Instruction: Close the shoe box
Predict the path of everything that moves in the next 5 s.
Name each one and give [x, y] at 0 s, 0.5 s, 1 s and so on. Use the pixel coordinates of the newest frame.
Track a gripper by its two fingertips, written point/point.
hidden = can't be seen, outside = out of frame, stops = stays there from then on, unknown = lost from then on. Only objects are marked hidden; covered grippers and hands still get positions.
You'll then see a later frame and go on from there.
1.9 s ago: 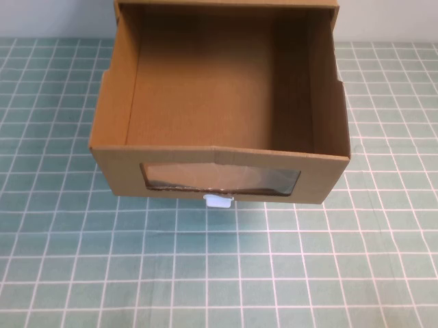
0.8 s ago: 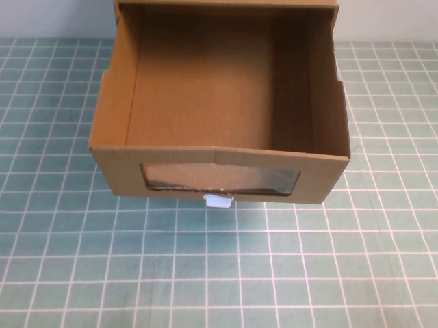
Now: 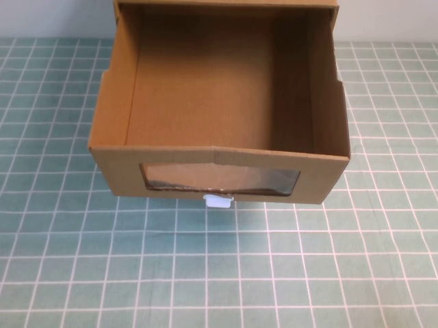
brown cardboard shoe box drawer: [220, 107] [220, 107] [220, 107] [220, 107] [220, 107] [220, 107] [220, 107] [220, 95] [223, 75] [225, 62] [225, 55]
right gripper: outside outside outside outside outside [396, 231]/[396, 218] [298, 201]/[296, 188] [223, 147]/[221, 136] [219, 87]/[218, 76] [220, 50]/[220, 39] [219, 38]/[219, 27]

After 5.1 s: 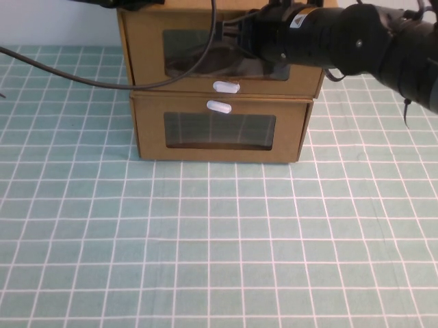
left gripper: [163, 3]/[163, 0] outside [26, 67]/[25, 55] [11, 113]/[10, 100] outside outside outside outside outside outside outside
right gripper: [219, 36]/[219, 26] [269, 26]/[269, 15] outside outside [421, 275]/[428, 261] [417, 283]/[423, 269] [413, 292]/[419, 279] outside outside outside outside

